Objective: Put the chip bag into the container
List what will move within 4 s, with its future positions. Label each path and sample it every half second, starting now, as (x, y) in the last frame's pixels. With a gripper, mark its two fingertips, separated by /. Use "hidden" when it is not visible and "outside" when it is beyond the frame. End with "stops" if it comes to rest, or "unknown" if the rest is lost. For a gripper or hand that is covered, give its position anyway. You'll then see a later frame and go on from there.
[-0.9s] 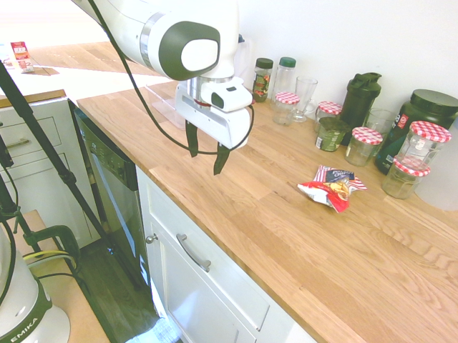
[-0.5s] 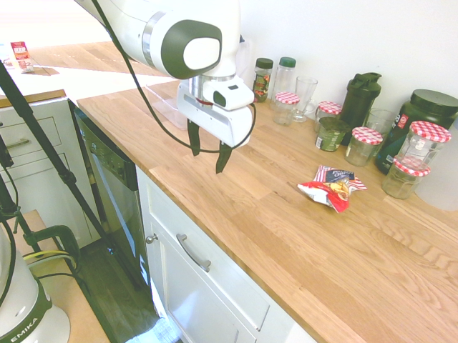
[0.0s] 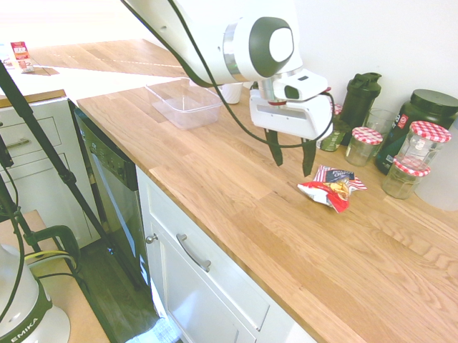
potato chip bag: (333, 188) (332, 190) (332, 193) (333, 195) (334, 196) (331, 192) (283, 132) (225, 87) (197, 90)
gripper: (306, 172)/(281, 162) (321, 179)/(297, 171) (324, 190)/(300, 181) (325, 192)/(301, 182) (323, 194)/(304, 186) (320, 187)/(312, 183) (279, 119)/(279, 119) (210, 69)/(210, 69) (183, 80)/(183, 80)

